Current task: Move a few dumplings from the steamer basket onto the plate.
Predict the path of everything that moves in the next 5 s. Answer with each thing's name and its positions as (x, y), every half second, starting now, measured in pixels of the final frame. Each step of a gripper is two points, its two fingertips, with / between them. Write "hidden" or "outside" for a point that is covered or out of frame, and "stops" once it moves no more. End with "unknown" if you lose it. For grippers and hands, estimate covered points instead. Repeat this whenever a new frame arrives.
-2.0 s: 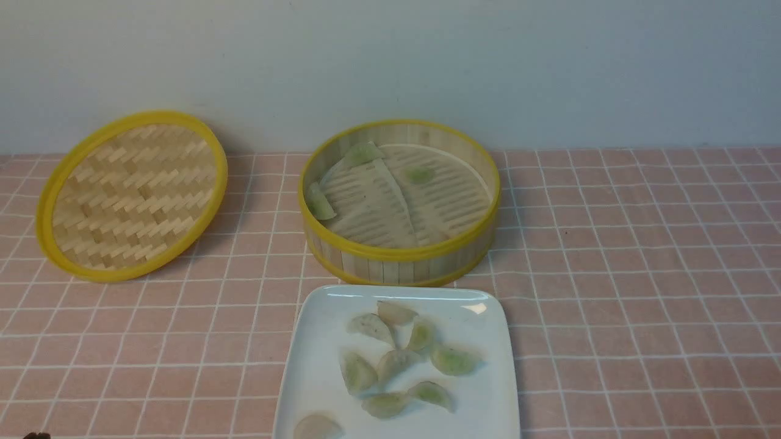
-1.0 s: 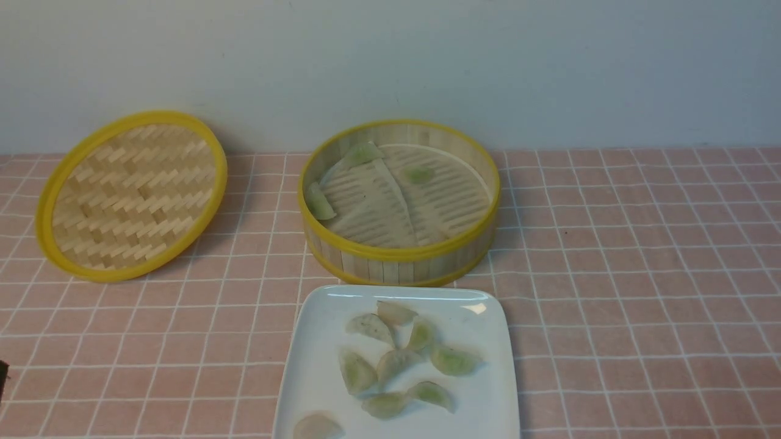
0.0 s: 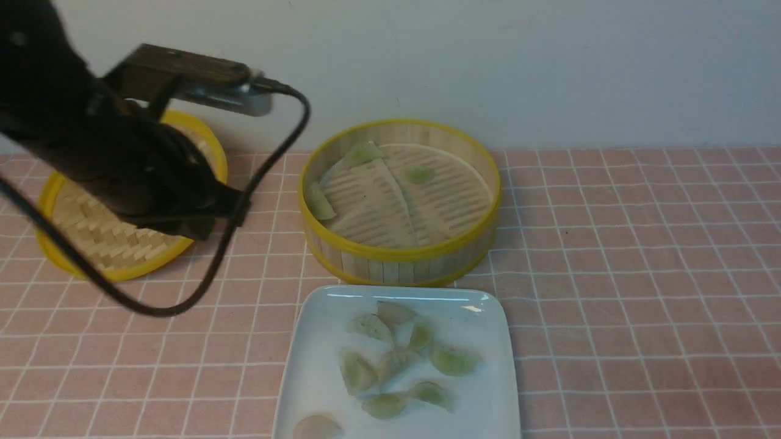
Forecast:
pale green dumpling: (320, 202) (320, 202) (320, 202) hidden hidden (334, 165) (332, 220) (335, 373) (336, 401) stops
robot's left gripper: (203, 228)/(203, 228) (314, 193)/(315, 194) (324, 187)/(350, 209) (322, 202)/(344, 223) (324, 188)/(330, 192) (342, 160)/(349, 162) (335, 213)/(343, 216) (328, 361)/(340, 368) (325, 303)/(332, 307) (265, 204)/(265, 204) (192, 172)/(192, 172)
robot's right gripper: outside outside outside outside outside outside outside outside (623, 171)/(624, 171) (458, 146)/(469, 142) (409, 174)/(434, 157)

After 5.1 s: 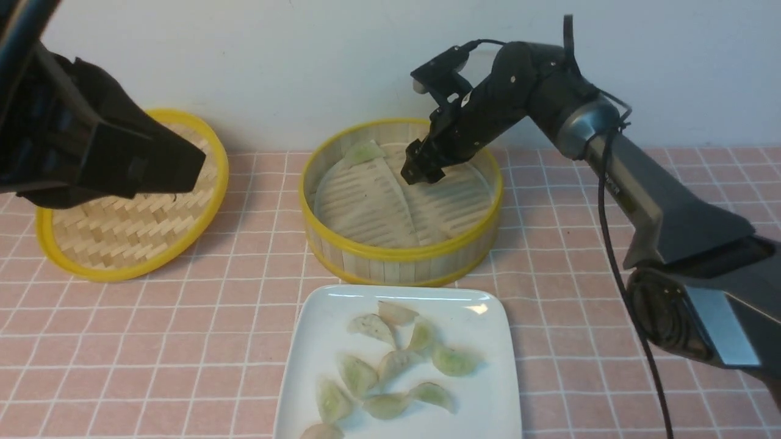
pinkish dumpling: (436, 228) (436, 228) (442, 226) (454, 224) (452, 227) (448, 230) (448, 230) (448, 230) hidden hidden (453, 330)
green dumpling: (419, 174) hidden (402, 154) (411, 161) stops
robot's left gripper: (189, 171)/(189, 171) (188, 171)/(188, 171) (188, 171)/(188, 171) (188, 171)/(188, 171) (187, 171)/(187, 171) (165, 164)/(165, 164) (160, 168)/(160, 168) (158, 169)/(158, 169) (155, 168)/(155, 168) stops
robot's right gripper: (407, 176)/(432, 158) (407, 192)/(425, 174) (414, 158)/(414, 157) (430, 184)/(431, 183) (420, 185)/(441, 177) (413, 178)/(437, 158) (422, 113)/(443, 106) (444, 221)/(469, 210) (442, 244)/(460, 234) (443, 192)/(455, 186) (459, 278)/(472, 273)

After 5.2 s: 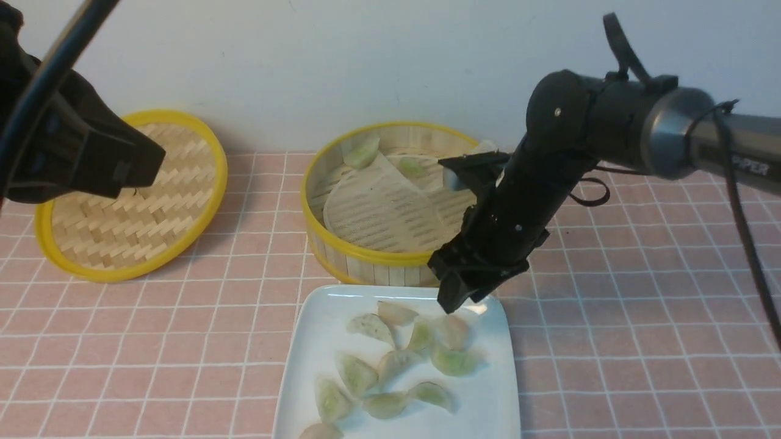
robot's right gripper: (448, 302)/(470, 295) (444, 149)/(476, 132) (419, 160)/(435, 143) (414, 177)/(427, 158) (412, 170)/(412, 169) (415, 144)/(415, 144) (407, 176)/(415, 159) (404, 175)/(414, 154) (414, 169)/(415, 169) (423, 178)/(423, 178) (437, 157)/(437, 157)

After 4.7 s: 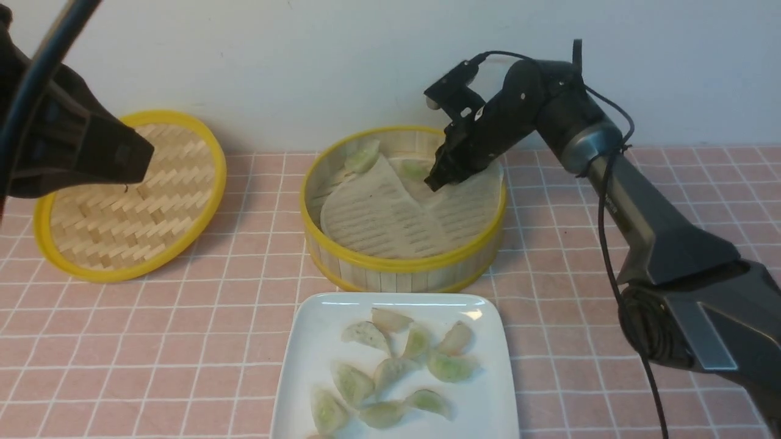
green dumpling: (415, 169) (412, 169) (410, 173) (410, 160) (425, 112) (436, 40) (449, 196) (445, 365) (425, 409) (411, 438) (411, 438)
robot's left gripper: (136, 162)/(136, 162) (136, 162)/(136, 162) (136, 162)/(136, 162) (136, 162)/(136, 162) (136, 162)/(136, 162) (136, 162)/(136, 162) (128, 159)/(128, 159) (127, 158)/(127, 158) (129, 170)/(129, 170) (192, 223)/(192, 223) (160, 202)/(160, 202)
robot's right gripper: (436, 177)/(436, 177) (420, 157)/(422, 156) (406, 191)/(419, 168) (417, 174)/(419, 171) (429, 114)/(431, 111) (440, 44)/(443, 42) (463, 177)/(466, 175) (455, 399)/(467, 390) (505, 335)/(512, 331) outside outside

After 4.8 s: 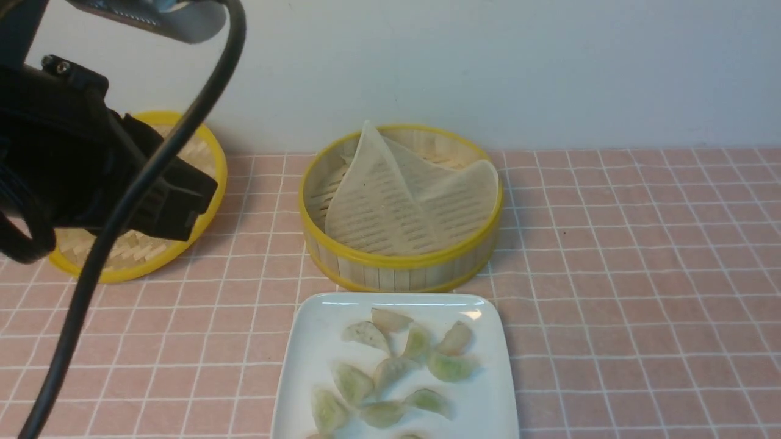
robot's left gripper: (204, 196)/(204, 196) (31, 234)/(31, 234) (16, 331)/(16, 331) (18, 347)/(18, 347) outside stops

